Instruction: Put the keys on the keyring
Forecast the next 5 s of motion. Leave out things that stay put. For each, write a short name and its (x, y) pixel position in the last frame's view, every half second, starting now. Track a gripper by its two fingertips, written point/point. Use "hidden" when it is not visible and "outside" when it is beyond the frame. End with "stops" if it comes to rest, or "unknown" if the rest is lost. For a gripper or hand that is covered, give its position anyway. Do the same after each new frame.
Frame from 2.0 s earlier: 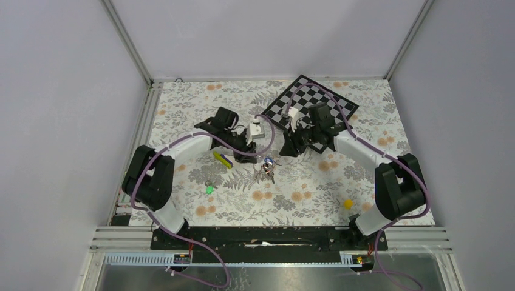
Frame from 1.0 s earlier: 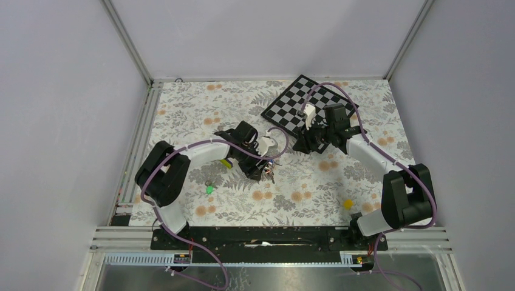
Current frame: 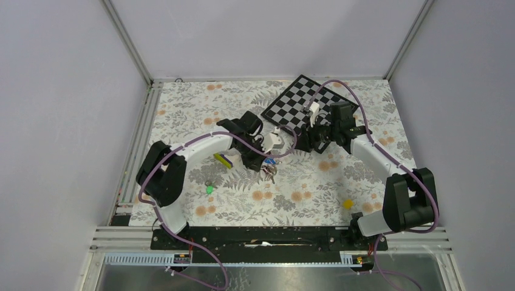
keyring with keys and blue tag: (270, 169) (272, 168) (275, 166) (275, 163) (277, 163) (276, 162) (276, 157) (277, 147) stops
robot's left gripper: (259, 171)/(260, 171) (274, 156)/(274, 156) (275, 153)/(275, 154) (275, 151)/(275, 152) (274, 152)/(274, 152) (274, 152)/(274, 152) (265, 137)/(268, 151) (270, 129)/(273, 144) (275, 134)/(276, 142) (278, 136)/(279, 140) (278, 138)/(279, 139)
robot's right gripper: (292, 146)/(295, 142) (283, 154)/(284, 148) (280, 154)/(282, 149) (277, 151)/(278, 149) (276, 150)/(276, 149) (276, 150)/(276, 150) (281, 141)/(281, 141) (281, 133)/(281, 133) stops

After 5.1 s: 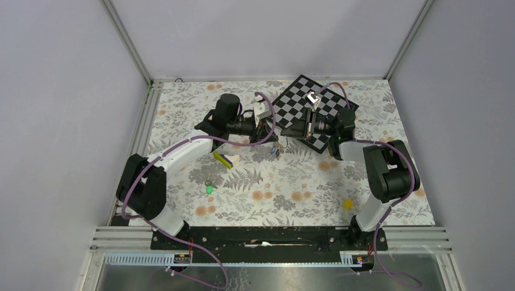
keyring with keys and blue tag: (277, 148) (278, 148) (283, 156) (276, 158) (278, 162) (279, 165) (281, 166) (280, 165) (280, 165) (286, 153) (290, 145)
robot's left gripper: (278, 138)/(279, 139) (279, 139)/(279, 139) (274, 143)/(274, 144) (271, 150)/(271, 150) (273, 153)/(273, 153) (274, 154)/(274, 154) (275, 155)/(275, 155) (275, 155)/(275, 155) (274, 155)/(274, 155) (269, 140)/(270, 154) (267, 125)/(270, 137)
robot's right gripper: (281, 132)/(281, 132) (281, 132)/(281, 132) (282, 136)/(283, 136) (286, 138)/(287, 133) (277, 151)/(278, 145) (275, 150)/(276, 145) (273, 149)/(274, 145) (272, 149)/(273, 147) (273, 149)/(273, 149) (280, 137)/(280, 137) (285, 118)/(285, 118)

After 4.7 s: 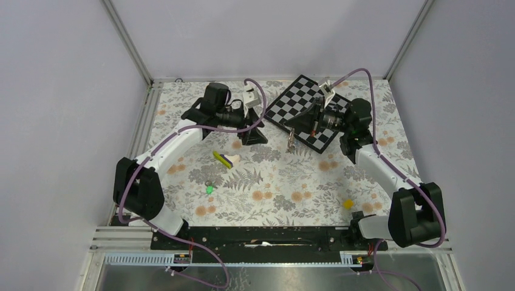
keyring with keys and blue tag: (291, 142) (288, 147) (286, 152) (286, 152) (288, 148) (291, 143) (293, 140) (293, 137) (289, 140) (288, 145) (286, 147)
robot's left gripper: (265, 126)/(268, 141) (272, 123)/(273, 133) (272, 126)/(273, 134) (286, 129)/(286, 137) (289, 128)/(288, 133) (292, 129)/(291, 132) (295, 128)/(295, 129) (294, 129)/(294, 129) (290, 134)/(290, 134) (285, 140)/(285, 141) (285, 139)/(286, 139)
robot's right gripper: (285, 122)/(285, 122) (285, 118)/(285, 118) (284, 124)/(284, 124) (285, 124)/(285, 124) (288, 121)/(288, 121) (288, 119)/(288, 119) (289, 118)/(289, 118) (290, 119)/(290, 119) (290, 126)/(290, 125) (289, 130)/(290, 127) (289, 134)/(292, 127)

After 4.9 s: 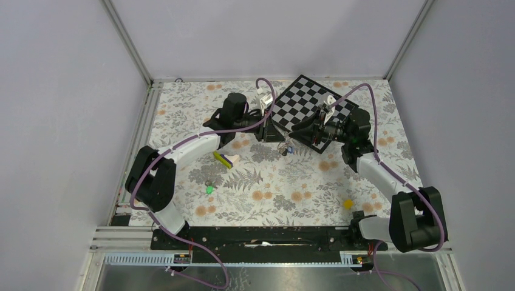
keyring with keys and blue tag: (286, 147) (286, 148) (286, 148) (286, 149) (287, 150) (283, 155) stops
robot's left gripper: (285, 139)/(286, 139) (287, 141)/(287, 141) (287, 141)/(287, 141) (287, 140)/(287, 140) (287, 140)/(288, 140) (285, 138)/(287, 139) (263, 118)/(270, 126) (239, 115)/(248, 122) (218, 123)/(230, 128) (212, 128)/(222, 131) (218, 127)/(224, 128)
robot's right gripper: (289, 134)/(292, 127) (287, 137)/(289, 130) (287, 136)/(288, 133) (287, 135)/(288, 133) (287, 134)/(287, 134) (288, 133)/(288, 133) (286, 139)/(286, 139) stops

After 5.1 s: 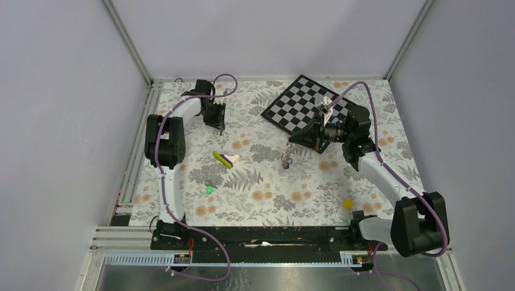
small silver key: (222, 133) (236, 138) (241, 142) (245, 146) (249, 161) (250, 163) (251, 166) (253, 169) (255, 172) (256, 175) (258, 178)
robot's left gripper: (220, 128)/(224, 128) (234, 135)/(235, 135) (242, 137)/(242, 137) (247, 141)/(248, 141) (250, 157)/(250, 157) (252, 159)/(252, 159) (253, 161)/(253, 162) (253, 165)/(253, 166) (253, 168)/(254, 170) (253, 171)/(255, 174) (254, 174)/(256, 177)

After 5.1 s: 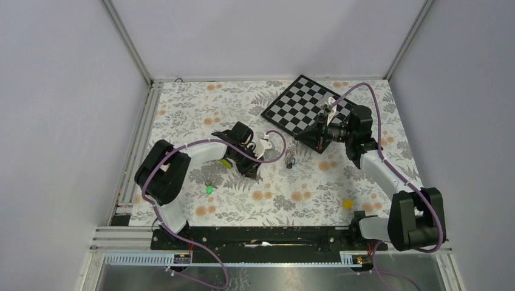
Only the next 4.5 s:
small silver key: (258, 178) (259, 179) (260, 180) (261, 180) (261, 181) (261, 181) (261, 179) (257, 169) (262, 159) hidden
robot's left gripper: (255, 175)/(256, 178) (256, 175)/(258, 178) (257, 177)/(258, 179) (257, 178)/(258, 180) (258, 179)/(259, 180) (259, 180)/(259, 180) (259, 179)/(259, 179) (256, 164)/(256, 164) (263, 152)/(263, 152) (275, 140)/(275, 141)

